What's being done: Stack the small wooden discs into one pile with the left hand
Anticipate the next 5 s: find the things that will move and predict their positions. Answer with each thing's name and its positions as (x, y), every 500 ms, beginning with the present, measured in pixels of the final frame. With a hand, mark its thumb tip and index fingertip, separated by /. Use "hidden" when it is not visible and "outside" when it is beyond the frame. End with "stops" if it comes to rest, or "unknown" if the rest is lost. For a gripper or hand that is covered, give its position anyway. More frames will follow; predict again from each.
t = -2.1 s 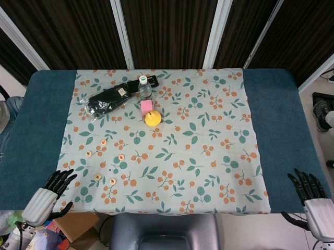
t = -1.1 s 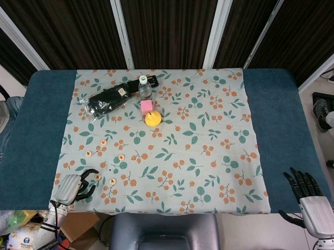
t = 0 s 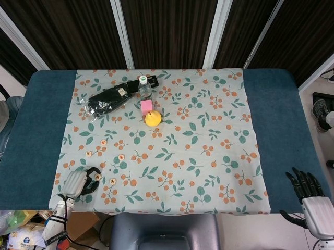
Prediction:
wooden disc with dark character: (98, 177) (98, 178) (106, 179) (111, 181) stops
left robot hand: (98, 182)/(100, 173) (98, 182)/(99, 174) (105, 183)/(107, 175) (111, 185)/(113, 177) (111, 185)/(114, 178) (111, 185)/(114, 177) (105, 176)/(107, 166) (94, 160)/(96, 148) (91, 157)/(91, 145) (90, 158)/(91, 149) (90, 158)/(91, 151)

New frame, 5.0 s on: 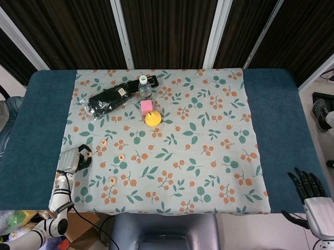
wooden disc with dark character: (89, 154) (94, 154) (112, 171) (113, 177) (111, 179) stops
left robot hand: (90, 158)/(91, 151) (95, 157)/(95, 151) (112, 175)/(115, 167) (113, 181)/(115, 173) (111, 184)/(114, 176) (111, 184)/(114, 176) (111, 184)/(114, 176) (111, 168)/(113, 157) (117, 159)/(119, 149) (122, 161)/(124, 152) (121, 161)/(122, 153)

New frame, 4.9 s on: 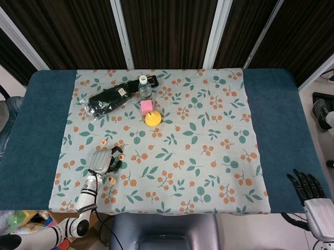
wooden disc with red character: (121, 157) (122, 158) (122, 157) (116, 170) (111, 179) stops
left robot hand: (121, 161)/(122, 153) (121, 161)/(122, 154) (122, 161)/(123, 154) (116, 174)/(118, 166) (110, 183)/(112, 175) (109, 183)/(111, 175) (108, 179)/(110, 169) (104, 161)/(106, 149) (104, 147)/(103, 133) (105, 147)/(106, 137) (105, 146)/(105, 139)

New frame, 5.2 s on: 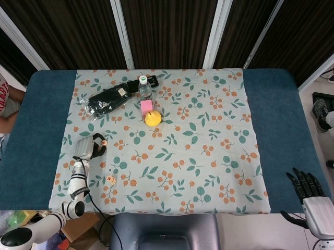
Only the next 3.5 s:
wooden disc with red character: (104, 143) (105, 142) (105, 147) (106, 162) (106, 179) stops
left robot hand: (104, 146)/(105, 140) (105, 146)/(105, 139) (105, 150)/(106, 143) (106, 166)/(108, 158) (105, 183)/(108, 175) (106, 181)/(108, 173) (107, 182)/(109, 174) (107, 182)/(110, 171)

